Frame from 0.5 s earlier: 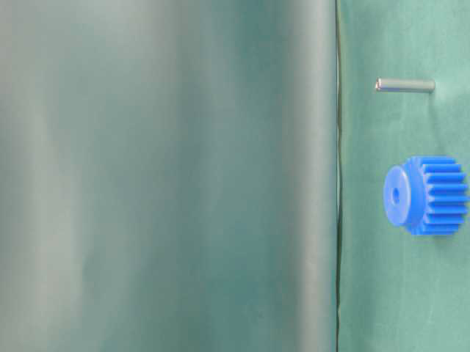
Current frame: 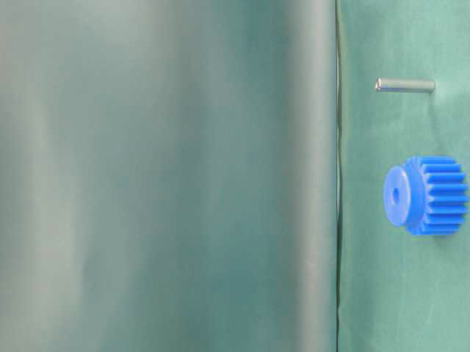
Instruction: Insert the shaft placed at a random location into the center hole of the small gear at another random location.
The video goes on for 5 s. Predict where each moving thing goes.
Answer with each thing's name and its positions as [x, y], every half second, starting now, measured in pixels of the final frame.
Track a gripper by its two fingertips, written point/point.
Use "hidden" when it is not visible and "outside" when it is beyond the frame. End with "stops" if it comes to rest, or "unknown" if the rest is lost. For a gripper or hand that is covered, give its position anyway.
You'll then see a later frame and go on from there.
silver metal shaft: [405, 85] [405, 85] [405, 85] [405, 85] [400, 84] [329, 79] [332, 145] [342, 196] [368, 199] [391, 197] [402, 197]
black and white robot gripper: outside outside [386, 99]/[365, 95] [380, 100]/[373, 99] [373, 99]/[366, 98] [303, 95]/[298, 96] [304, 163]/[299, 164] [313, 215]/[307, 216] [340, 218]/[335, 219] [367, 216]/[361, 218] [380, 216]/[374, 217]

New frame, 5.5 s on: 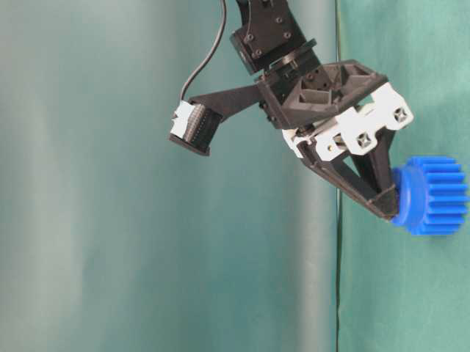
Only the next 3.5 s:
black and white robot gripper: [394, 216]/[388, 216] [393, 217]/[377, 213] [351, 227]/[327, 216] [280, 189]/[265, 186] [254, 90]/[238, 95] [248, 24]/[233, 39] stops

